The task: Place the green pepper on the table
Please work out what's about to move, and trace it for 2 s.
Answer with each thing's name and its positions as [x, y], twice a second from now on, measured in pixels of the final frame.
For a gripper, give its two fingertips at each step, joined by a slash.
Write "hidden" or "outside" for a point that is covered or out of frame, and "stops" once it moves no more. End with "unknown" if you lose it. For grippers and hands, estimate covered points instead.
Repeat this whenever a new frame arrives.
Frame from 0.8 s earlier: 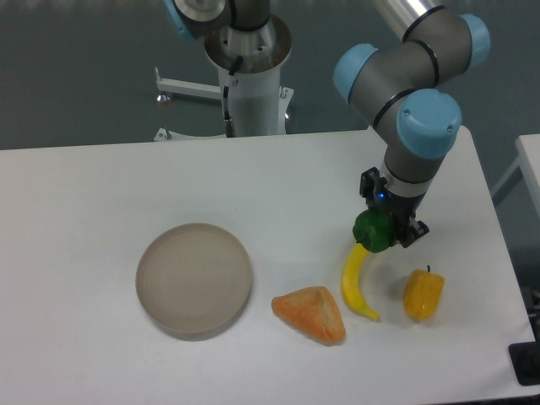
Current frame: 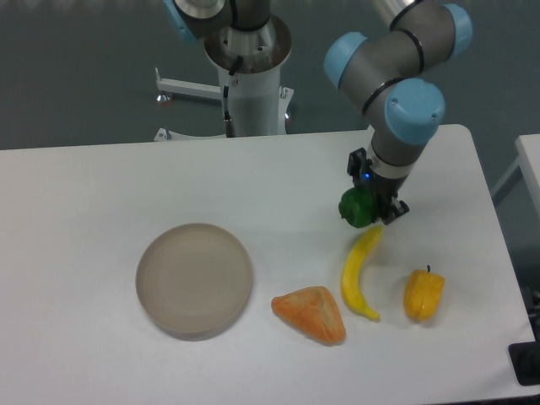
green pepper: [359, 207] [332, 190] [316, 180] [320, 181] [321, 181]
gripper: [366, 210]/[366, 210] [327, 184]/[324, 180] [334, 193]/[313, 161] [371, 211]/[345, 176] [407, 231]/[377, 195]

